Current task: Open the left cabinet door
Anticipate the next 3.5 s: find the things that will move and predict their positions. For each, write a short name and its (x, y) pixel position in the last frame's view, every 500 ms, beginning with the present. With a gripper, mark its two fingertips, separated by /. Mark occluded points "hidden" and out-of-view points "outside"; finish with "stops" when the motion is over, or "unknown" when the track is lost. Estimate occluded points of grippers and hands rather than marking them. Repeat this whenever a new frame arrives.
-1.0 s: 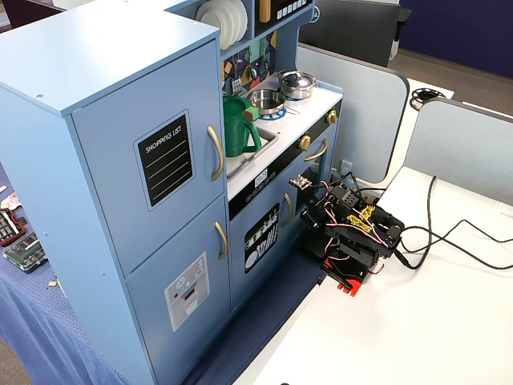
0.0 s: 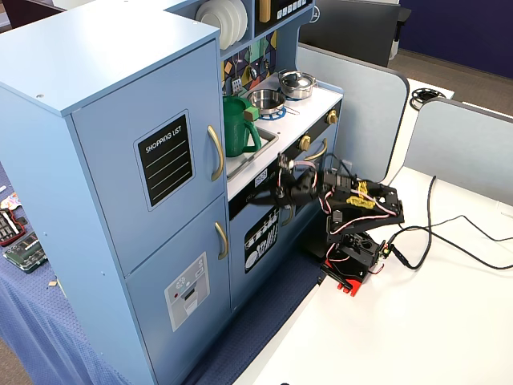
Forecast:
blue cabinet door with shopping list: (157, 156) (158, 156) (159, 156) (168, 164) (175, 171) (174, 170) (186, 191) (188, 200)
gripper: (250, 194)/(250, 195) (229, 154)/(229, 159) (217, 155)/(217, 160) (232, 173)/(233, 179) (262, 157)/(262, 161) (232, 154)/(232, 154) (244, 209)/(249, 218) (241, 176)/(241, 179)

